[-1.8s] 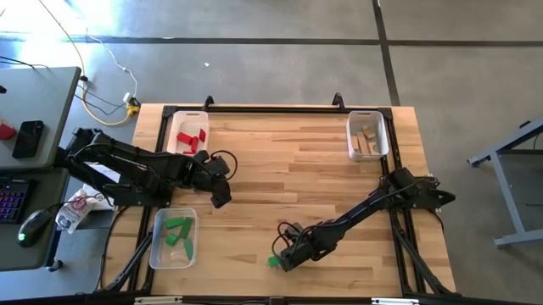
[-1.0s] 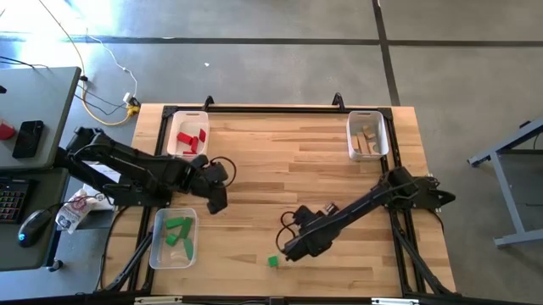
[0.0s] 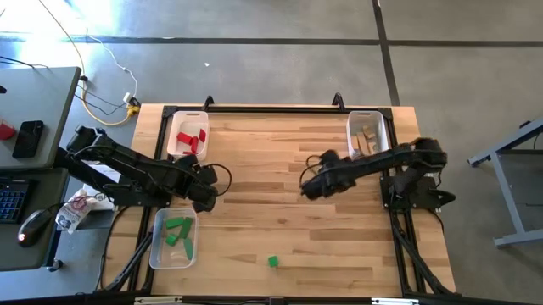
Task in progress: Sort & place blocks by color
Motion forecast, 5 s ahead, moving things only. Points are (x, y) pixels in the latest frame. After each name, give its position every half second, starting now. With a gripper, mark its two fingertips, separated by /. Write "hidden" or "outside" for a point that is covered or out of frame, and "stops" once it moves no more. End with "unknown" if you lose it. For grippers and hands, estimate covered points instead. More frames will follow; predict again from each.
robot's left gripper: (204, 176)/(208, 186) (198, 173)/(200, 184) (195, 171)/(195, 182) (193, 174)/(192, 185) (194, 178)/(194, 188) (196, 181)/(195, 192) (196, 179)/(196, 189) stops
robot's right gripper: (339, 167)/(344, 165) (357, 141)/(363, 140) (367, 139)/(372, 139) (360, 134)/(369, 132) (355, 133)/(364, 130) (342, 137)/(351, 134) (334, 144)/(343, 140) (332, 146)/(341, 141) (331, 148)/(340, 143) stops

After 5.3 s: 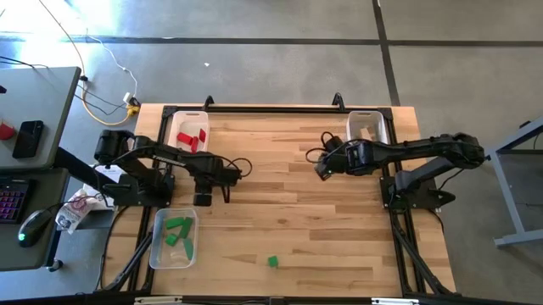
robot's left gripper: (203, 181)/(202, 186) (206, 162)/(207, 168) (192, 136)/(196, 141) (192, 124)/(197, 127) (190, 124)/(195, 127) (190, 131)/(196, 135) (190, 134)/(197, 139) (190, 138)/(199, 145) (204, 151)/(212, 160) (227, 182)/(232, 193) (247, 202)/(247, 216)
robot's right gripper: (326, 157)/(334, 151) (307, 171)/(313, 163) (298, 190)/(301, 181) (290, 201)/(292, 190) (292, 206)/(293, 195) (292, 205)/(293, 195) (294, 209)/(295, 198) (294, 210)/(295, 199) (293, 222)/(292, 210) stops

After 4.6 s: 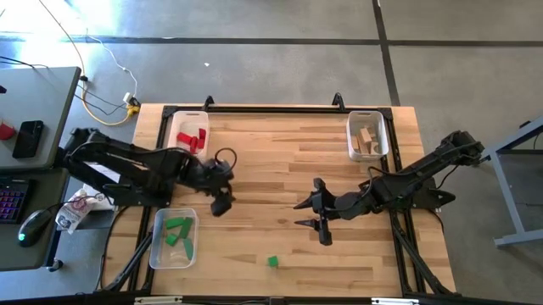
robot's left gripper: (230, 186)/(234, 197) (248, 202)/(248, 217) (254, 210)/(254, 226) (261, 220)/(263, 236) (269, 235)/(271, 250) (273, 244)/(275, 258) (274, 251)/(275, 266) (273, 255)/(275, 269) (275, 253)/(276, 261) (265, 249)/(265, 255) (242, 228)/(243, 234)

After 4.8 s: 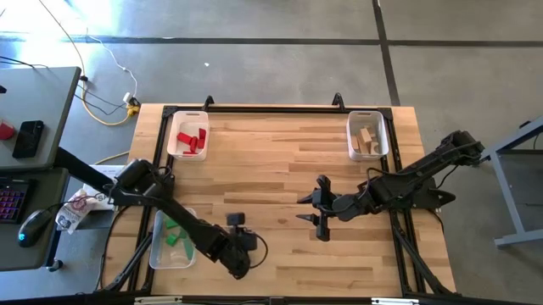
robot's left gripper: (251, 238)/(251, 244) (225, 213)/(226, 219) (207, 211)/(208, 217) (189, 218)/(190, 224) (186, 223)/(188, 231) (190, 224)/(192, 236) (228, 212)/(227, 224) (228, 189)/(227, 202) (219, 181)/(219, 194) stops
robot's right gripper: (297, 216)/(298, 204) (297, 215)/(298, 204) (298, 215)/(299, 204) (298, 215)/(299, 204) (298, 213)/(299, 201) (298, 212)/(299, 200) (298, 201)/(300, 190) (317, 180)/(319, 168) (330, 181)/(330, 171) stops

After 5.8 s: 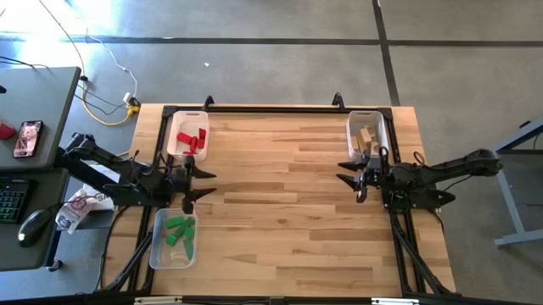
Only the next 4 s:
robot's left gripper: (217, 178)/(217, 190) (208, 193)/(203, 206) (207, 200)/(201, 212) stops

